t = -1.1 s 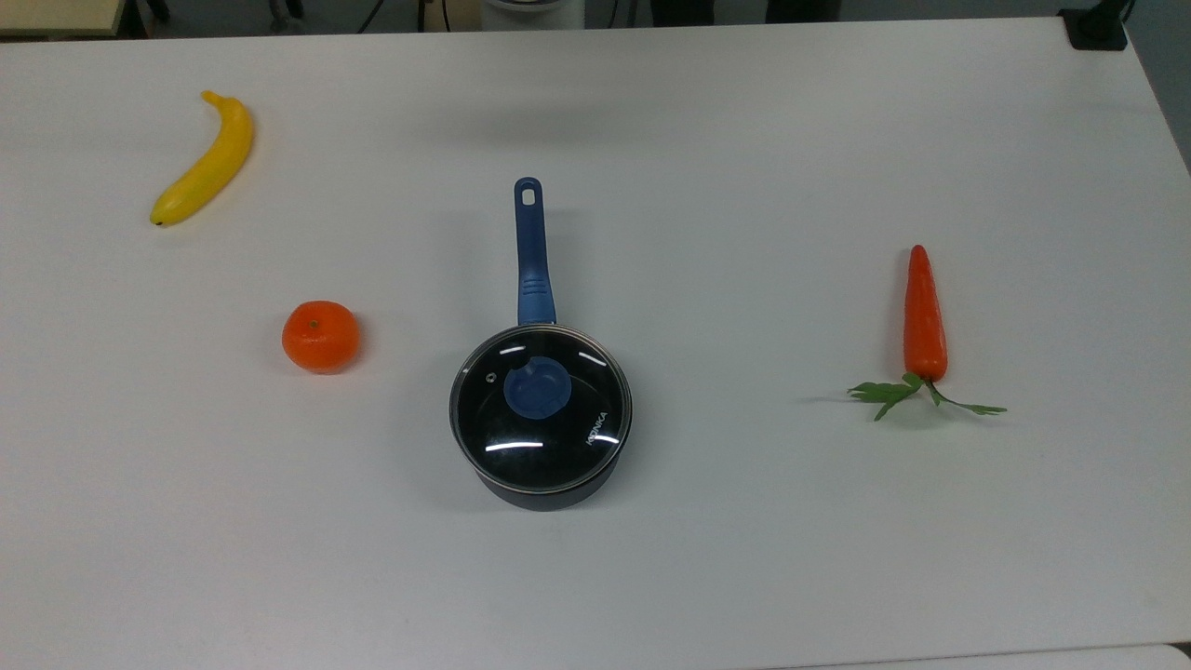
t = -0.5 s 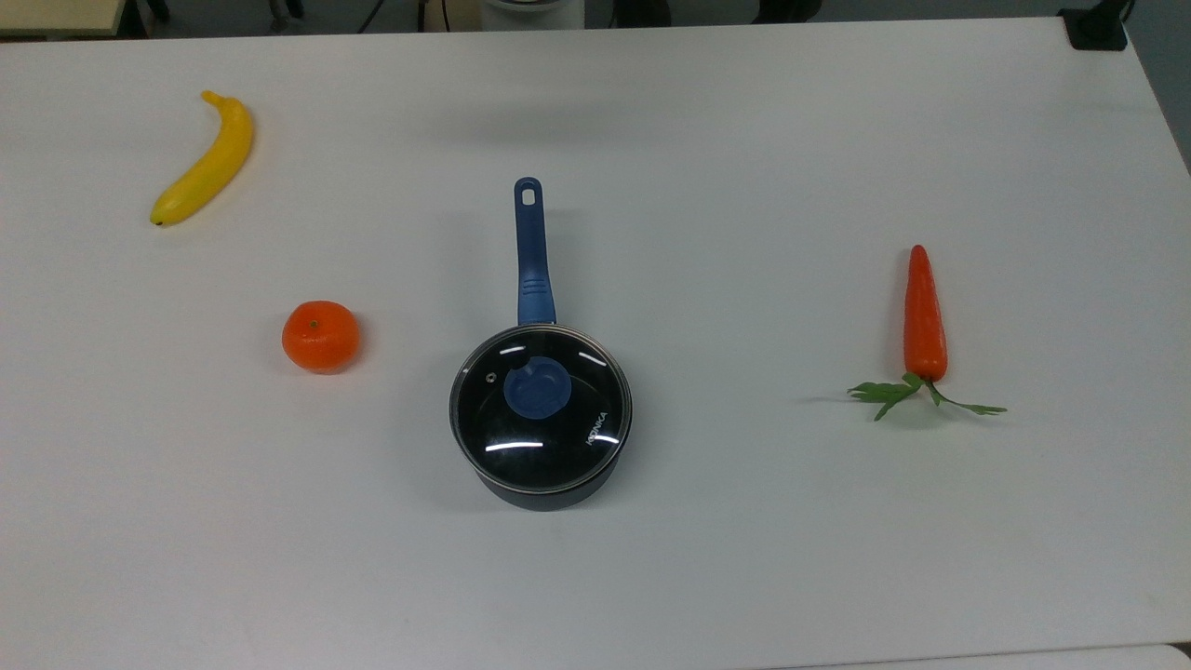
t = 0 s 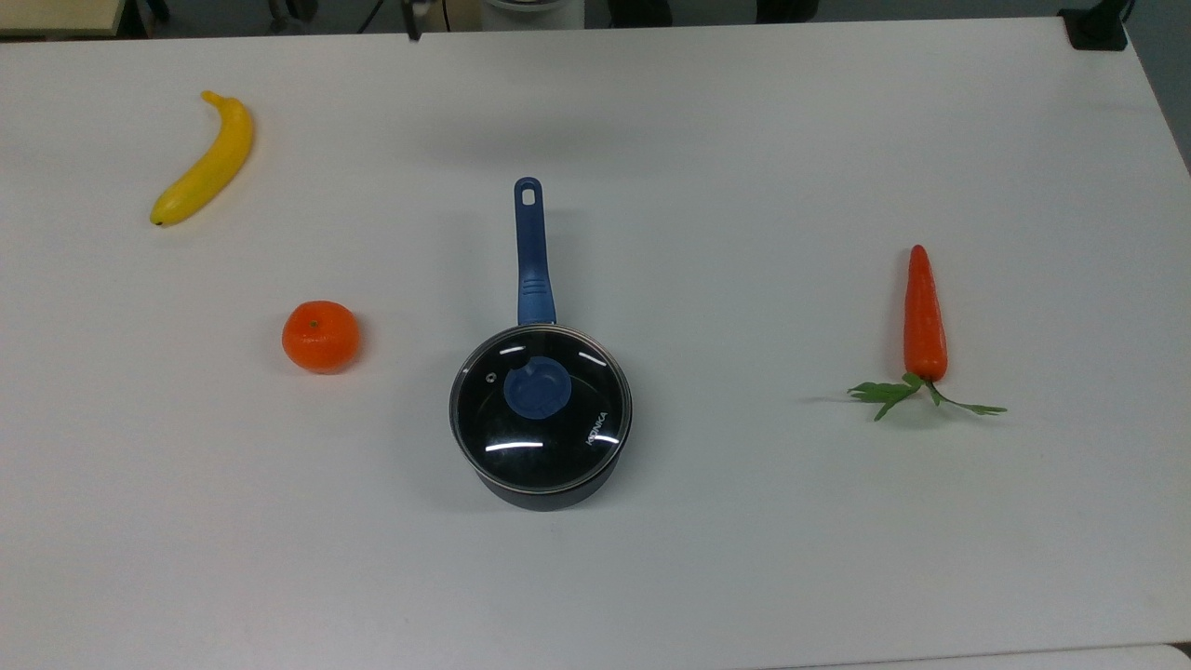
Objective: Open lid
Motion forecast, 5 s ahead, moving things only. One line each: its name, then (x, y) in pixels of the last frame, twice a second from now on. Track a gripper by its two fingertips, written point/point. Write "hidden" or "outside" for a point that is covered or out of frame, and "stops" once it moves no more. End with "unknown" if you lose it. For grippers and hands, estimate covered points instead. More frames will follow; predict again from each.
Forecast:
glass lid with blue knob: (540, 408) (540, 408) (540, 408) (540, 408) (540, 408) (540, 408) (540, 408) (539, 407) (538, 406) (528, 397) (528, 317)
gripper: (314, 21)/(411, 39) (362, 162)/(425, 206) (458, 254)/(501, 313) (474, 332)/(514, 394) (506, 355)/(547, 417) (516, 359)/(557, 418) (517, 362)/(555, 418) (515, 368)/(551, 421) (518, 375)/(547, 418) (507, 366)/(536, 409) (504, 279)/(546, 311)

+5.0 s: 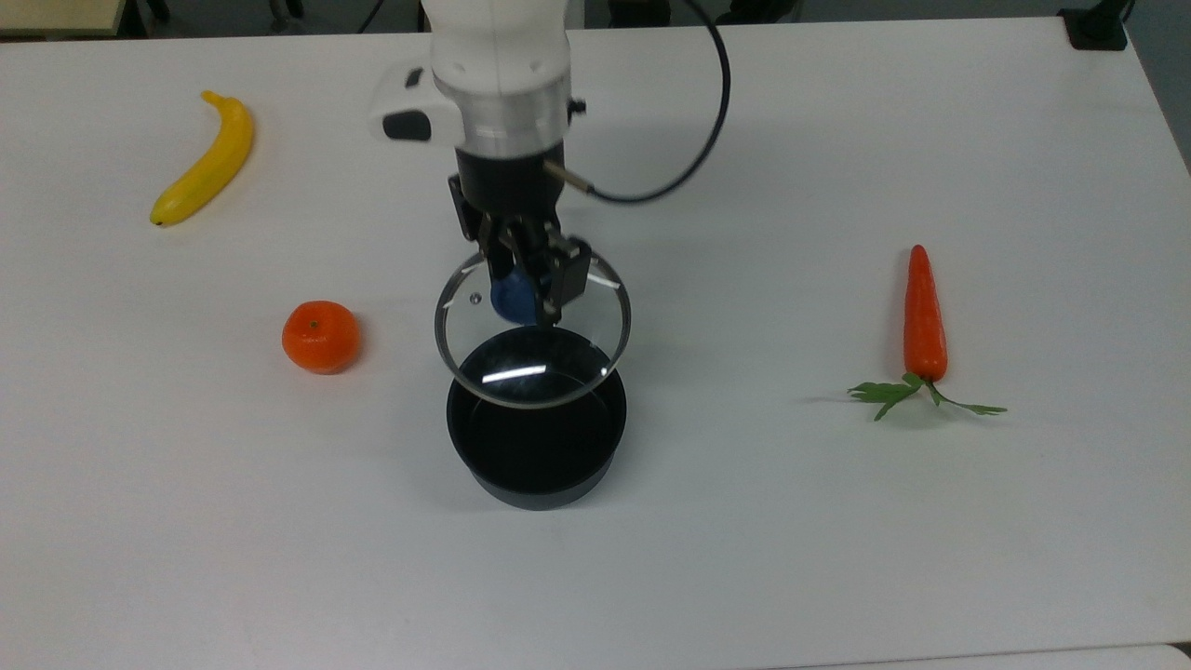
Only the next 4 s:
glass lid with blue knob: (532, 324) (445, 193) (353, 164) (348, 211) (348, 231) (342, 241) (336, 241) stops
gripper: (504, 286)/(545, 320) (413, 172)/(467, 184) (319, 148)/(371, 149) (322, 201)/(372, 203) (329, 220)/(378, 222) (317, 228)/(365, 229) (305, 228)/(358, 229) (293, 225)/(359, 226) (273, 163)/(355, 176)

